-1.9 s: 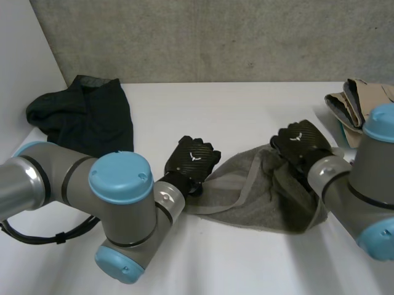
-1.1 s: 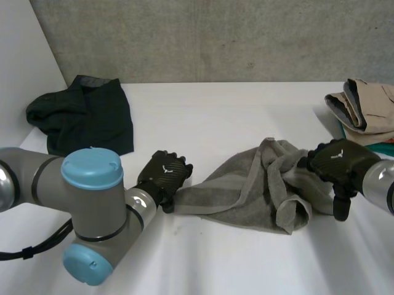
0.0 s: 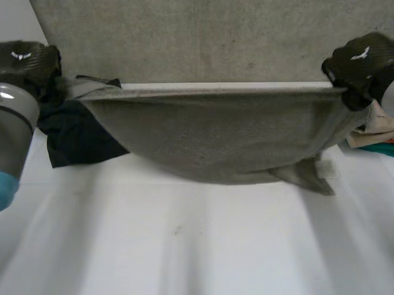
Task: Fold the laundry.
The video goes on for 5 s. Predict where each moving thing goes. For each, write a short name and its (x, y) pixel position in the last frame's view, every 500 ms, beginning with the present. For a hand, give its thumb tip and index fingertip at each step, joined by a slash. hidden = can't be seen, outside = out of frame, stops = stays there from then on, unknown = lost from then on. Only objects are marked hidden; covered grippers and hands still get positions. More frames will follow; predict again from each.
grey towel: (222, 131) (212, 92) (197, 127) (189, 148) (191, 149) (191, 148) (196, 151) (196, 149) (196, 152) stops
left robot hand: (58, 99)/(60, 82) (69, 42)/(68, 30) (84, 133)/(78, 112) (91, 192)/(93, 163) (91, 195)/(108, 163) (81, 175)/(88, 161) (95, 201)/(116, 167) (79, 185)/(88, 160) (95, 195)/(110, 165) (97, 191)/(106, 173) (91, 171)/(92, 148)
right robot hand: (352, 104)/(337, 87) (308, 30)/(302, 14) (295, 122)/(285, 105) (288, 178)/(276, 161) (289, 182)/(278, 163) (293, 176)/(281, 158) (302, 175)/(290, 157) (301, 179)/(289, 161) (300, 181)/(288, 163) (300, 183)/(288, 164) (302, 178)/(291, 160)

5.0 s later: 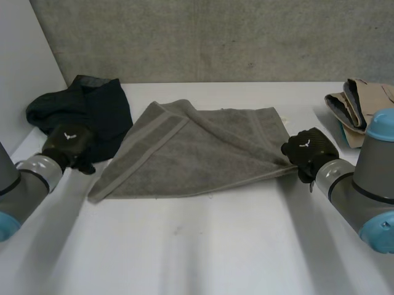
grey towel: (196, 153) (198, 153) (206, 147) (218, 152) (190, 49) (187, 119) (190, 144) (191, 144) (193, 127) (196, 85) (199, 42)
left robot hand: (91, 171)/(92, 148) (96, 185)/(105, 168) (73, 161)/(78, 142) (79, 146)/(81, 127) (71, 95)/(73, 80) (75, 157)/(64, 134) (94, 188)/(96, 162) (110, 192)/(124, 167) (116, 185)/(127, 162) outside outside
right robot hand: (302, 178)/(291, 160) (301, 184)/(289, 166) (330, 154)/(314, 137) (328, 132)/(315, 117) (307, 67)/(297, 46) (295, 148)/(285, 132) (296, 174)/(284, 158) (298, 176)/(286, 159) (299, 175)/(287, 159) outside outside

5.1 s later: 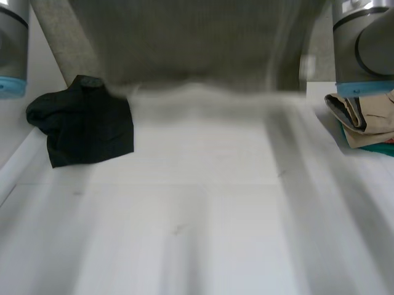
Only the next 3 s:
grey towel: (200, 34) (180, 62) (185, 143) (183, 144) (182, 143) (190, 192) (192, 159)
left robot hand: outside (74, 105)/(82, 80) (85, 181)/(97, 146) (74, 181)/(85, 155) (72, 176)/(81, 162) (63, 232)/(81, 214) (90, 152)/(100, 139)
right robot hand: outside (297, 96)/(288, 76) (293, 175)/(281, 158) (295, 178)/(283, 161) (300, 180)/(287, 164) (336, 242)/(313, 227) (296, 153)/(285, 139)

